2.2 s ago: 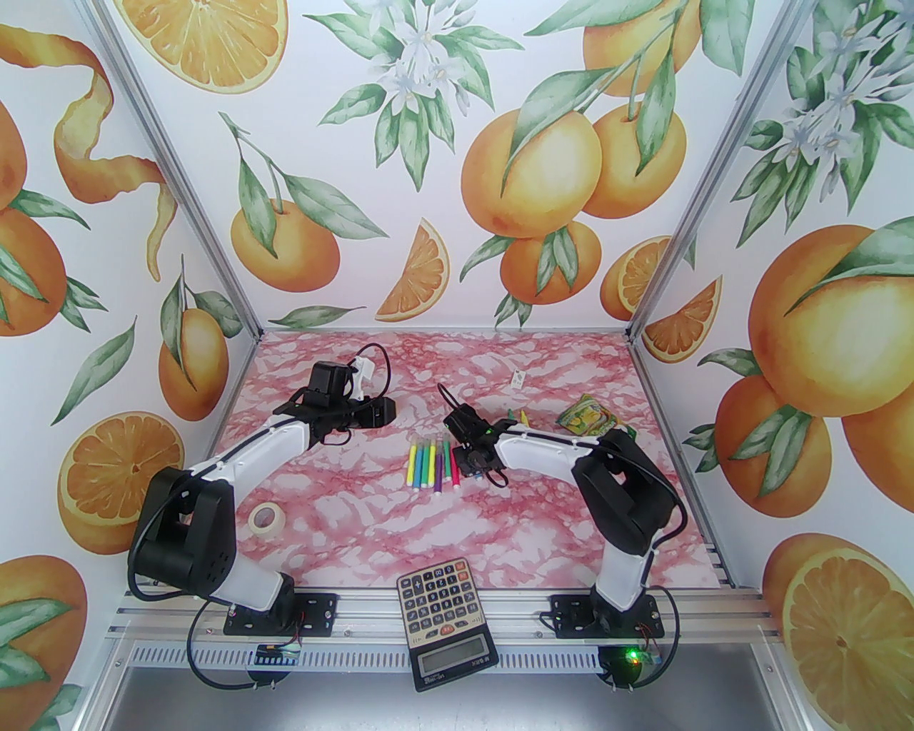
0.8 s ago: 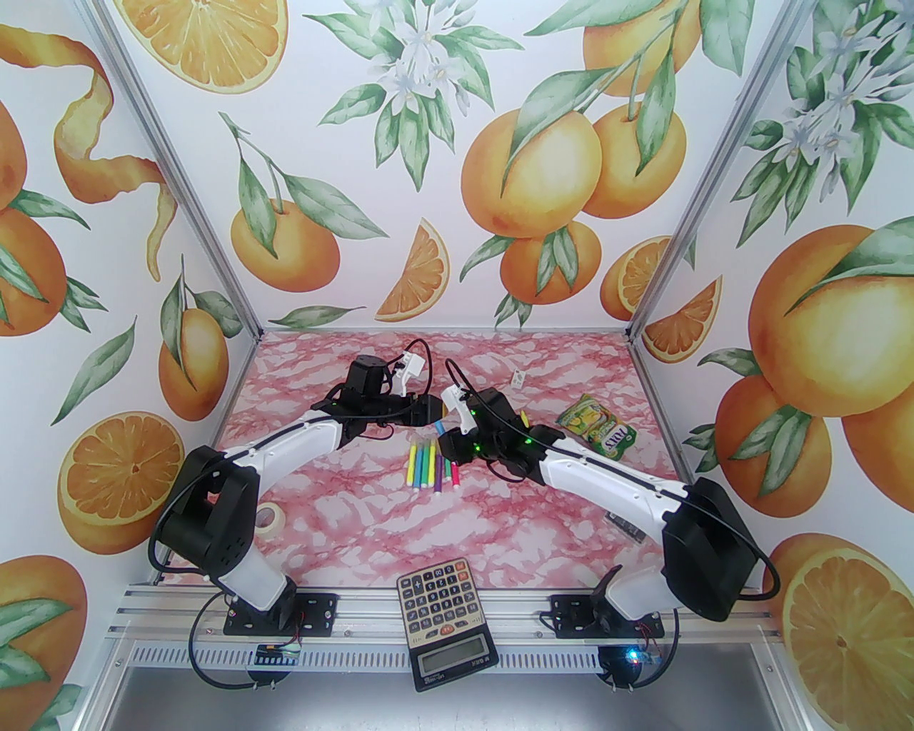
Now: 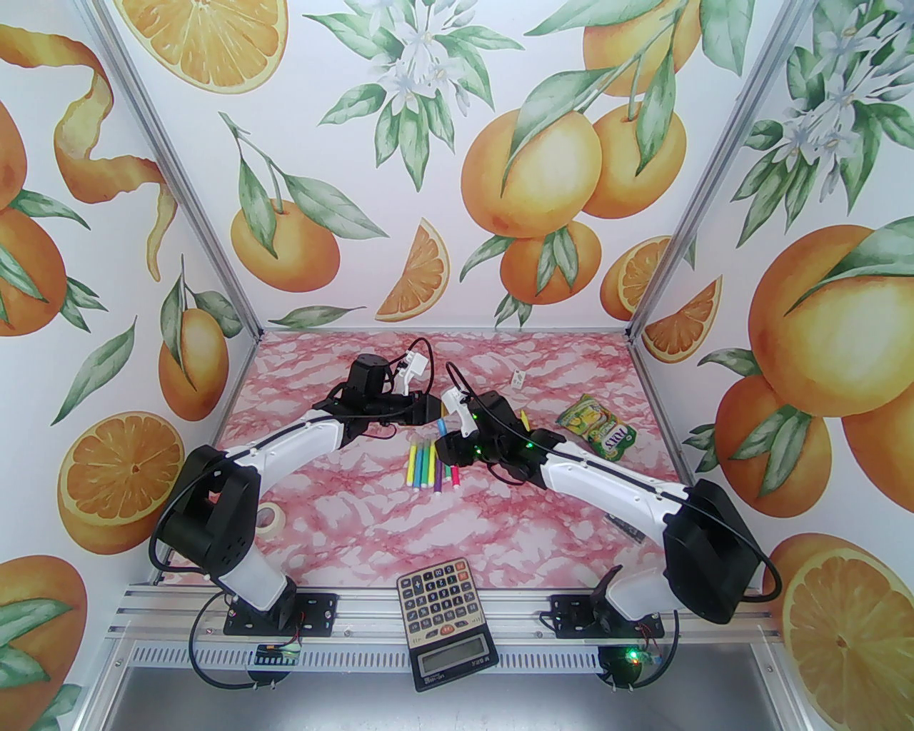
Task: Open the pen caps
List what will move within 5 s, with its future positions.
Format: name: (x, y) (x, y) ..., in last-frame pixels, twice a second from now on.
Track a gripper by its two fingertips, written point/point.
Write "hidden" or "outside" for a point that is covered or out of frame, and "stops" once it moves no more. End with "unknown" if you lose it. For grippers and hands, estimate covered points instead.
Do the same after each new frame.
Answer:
blue marker: (444, 435) (446, 433) (449, 432) (450, 435) (451, 438) (461, 448) (475, 432) (483, 433) (491, 435) (497, 435) (503, 434)
clear pen cap: (438, 413) (441, 410) (441, 407) (435, 403) (428, 398) (400, 382) (373, 401) (339, 415) (324, 424) stops
left gripper: (443, 414)/(441, 404) (444, 411)/(443, 404) (444, 408)/(443, 403) (438, 403)/(437, 399) (432, 399)/(431, 395) (403, 384)/(402, 379) (376, 404)/(376, 398) (341, 417)/(342, 412) (326, 425)/(327, 421) stops
right gripper: (441, 450)/(447, 447) (444, 448)/(449, 445) (446, 447)/(452, 445) (448, 451)/(454, 447) (450, 454)/(456, 450) (462, 464)/(468, 460) (472, 451)/(478, 448) (479, 446)/(485, 444) (487, 444)/(493, 441) (491, 444)/(497, 441) (496, 444)/(502, 441)

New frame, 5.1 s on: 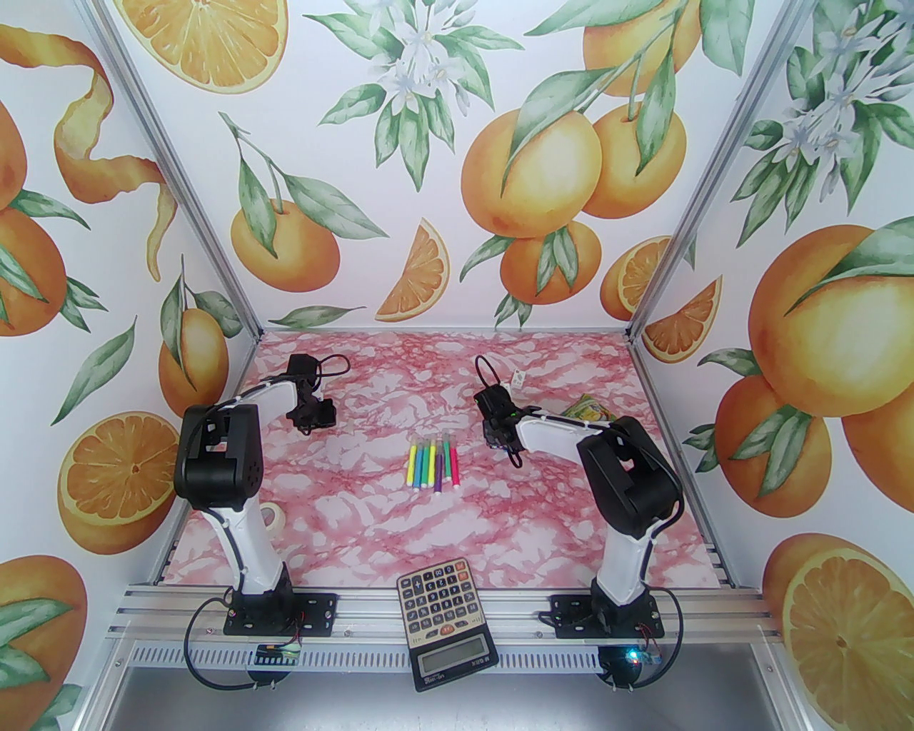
left gripper: (327, 425)/(328, 421) (328, 427)/(331, 418) (329, 419)/(331, 409) (346, 412)/(346, 402) (371, 417)/(370, 407) (380, 424)/(378, 414) (380, 421)/(378, 411) (380, 419)/(379, 409) (384, 417)/(383, 407) (402, 417)/(401, 407) (432, 417)/(431, 407)
right gripper: (497, 444)/(503, 441) (496, 444)/(506, 440) (480, 445)/(491, 440) (460, 453)/(470, 446) (451, 464)/(462, 457) (449, 470)/(460, 464) (454, 473)/(464, 468) (459, 472)/(466, 468) (460, 472)/(466, 469) (459, 467)/(464, 464) (454, 456)/(459, 453)

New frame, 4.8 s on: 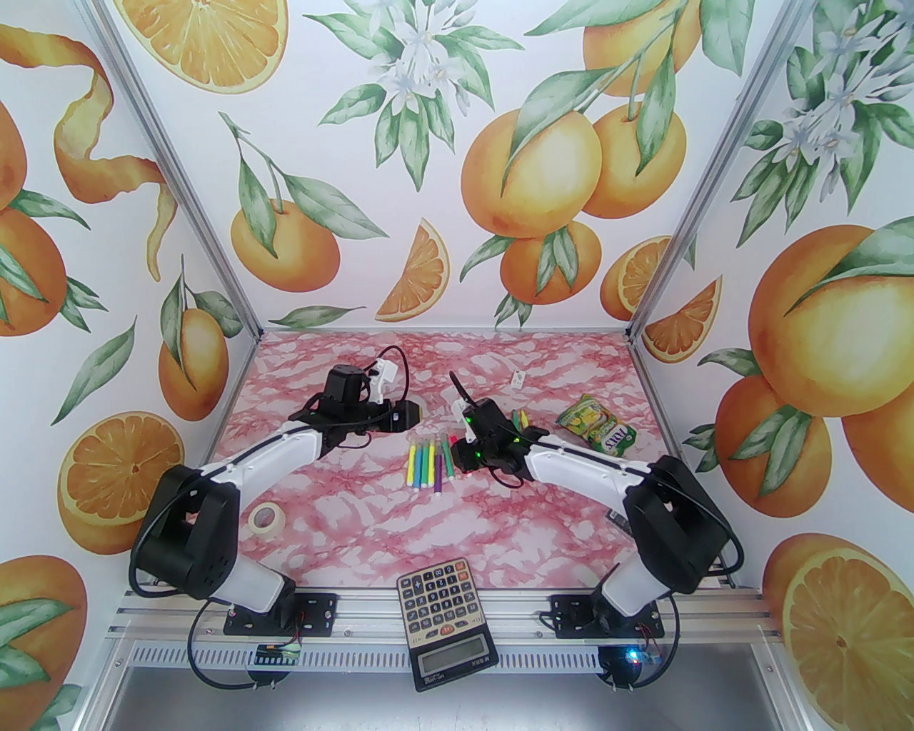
pink marker: (457, 450) (448, 441) (447, 437) (447, 435) (448, 435) (449, 434) (450, 433) (461, 434) (473, 438) (483, 440) (492, 438)
left gripper: (423, 418)/(421, 408) (447, 416)/(446, 405) (452, 416)/(451, 405) (454, 415)/(453, 406) (453, 412)/(452, 406) (451, 409)/(450, 404) (448, 407)/(447, 403) (415, 410)/(415, 404) (388, 415)/(389, 410) (375, 423)/(377, 419) (370, 426)/(373, 423)
right gripper: (457, 458)/(463, 455) (448, 453)/(454, 450) (447, 448)/(453, 446) (447, 447)/(453, 444) (447, 448)/(453, 445) (448, 449)/(454, 446) (448, 451)/(454, 448) (460, 454)/(466, 451) (470, 454)/(476, 451) (479, 451)/(485, 448) (488, 450)/(493, 447)

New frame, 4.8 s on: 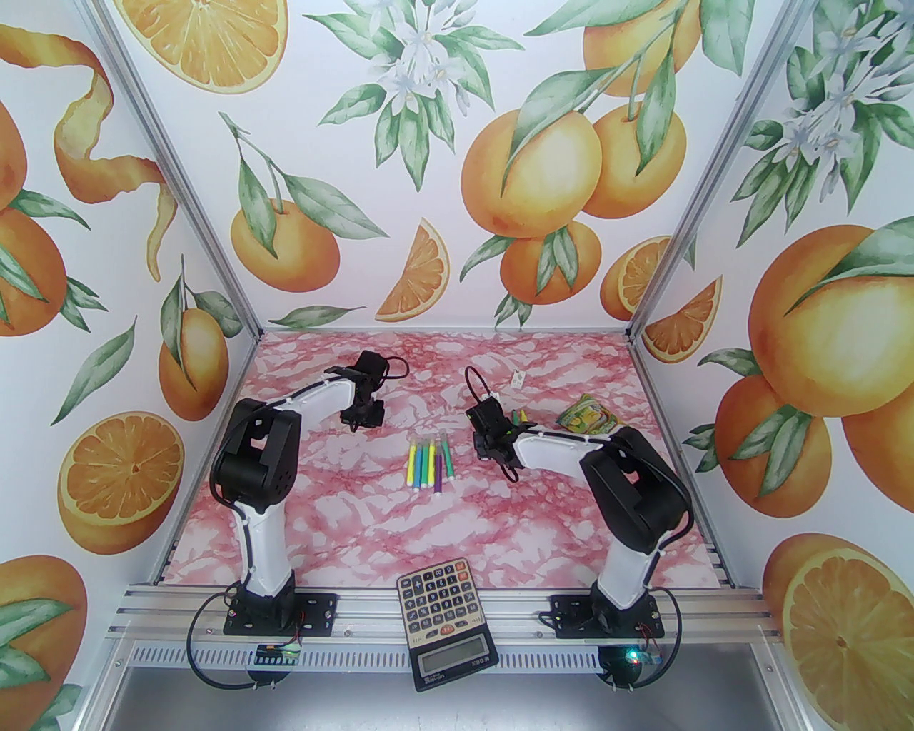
left gripper: (371, 425)/(374, 421) (368, 428)/(370, 425) (366, 431)/(372, 423) (366, 429)/(373, 420) (377, 416)/(380, 405) (377, 425)/(377, 416) (376, 427)/(375, 417) (376, 426)/(374, 416) (380, 426)/(379, 416) (388, 425)/(387, 415) (401, 422)/(399, 412)
right gripper: (486, 450)/(491, 447) (491, 450)/(496, 447) (489, 451)/(499, 447) (486, 451)/(498, 447) (457, 450)/(468, 443) (441, 461)/(451, 454) (443, 467)/(455, 460) (449, 467)/(457, 463) (450, 464)/(455, 461) (447, 460)/(453, 457) (443, 455)/(448, 452)

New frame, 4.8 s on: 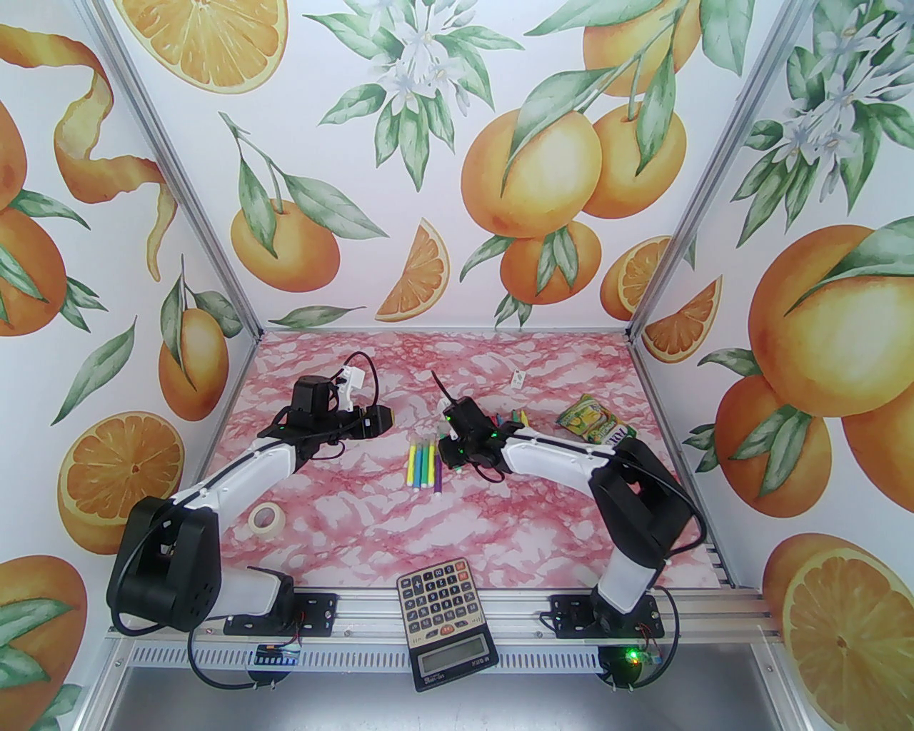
green marker: (447, 450) (439, 443) (434, 438) (433, 438) (434, 437) (435, 436) (437, 434) (438, 435) (443, 443) (455, 439) (468, 435)
left gripper: (393, 424)/(391, 414) (412, 419)/(411, 409) (426, 415)/(425, 405) (430, 414)/(428, 404) (431, 413)/(429, 404) (432, 411)/(431, 405) (433, 408)/(431, 404) (433, 408)/(431, 404) (424, 403)/(423, 398) (400, 405)/(399, 401) (379, 411)/(380, 407)
right gripper: (446, 457)/(451, 454) (438, 452)/(444, 449) (434, 449)/(440, 446) (434, 450)/(440, 447) (434, 449)/(440, 446) (434, 449)/(440, 446) (436, 451)/(441, 448) (438, 453)/(444, 450) (443, 457)/(448, 454) (453, 454)/(459, 451) (464, 450)/(470, 447)

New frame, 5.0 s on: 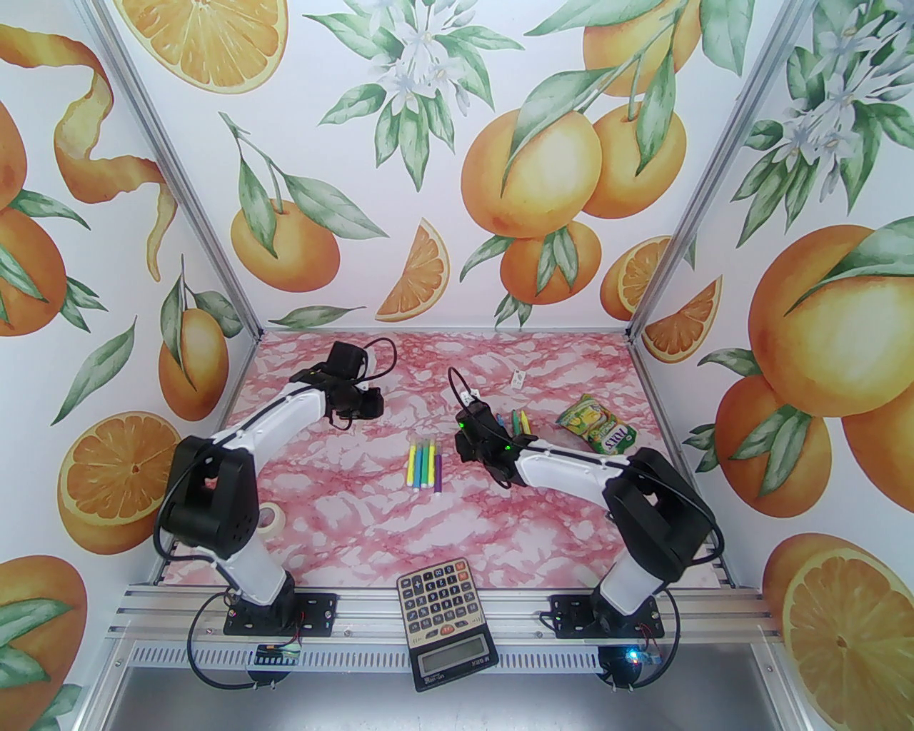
left gripper: (378, 411)/(380, 407) (376, 424)/(379, 420) (374, 429)/(377, 425) (373, 431)/(379, 424) (377, 427)/(383, 419) (381, 422)/(386, 412) (386, 422)/(388, 412) (388, 429)/(388, 419) stops
right gripper: (464, 450)/(470, 447) (471, 452)/(477, 449) (477, 451)/(483, 449) (477, 452)/(486, 448) (467, 455)/(477, 450) (455, 458)/(464, 452) (442, 464)/(452, 457) (435, 472)/(446, 465) (435, 474)/(446, 468) (436, 476)/(446, 470) (443, 477)/(451, 473)

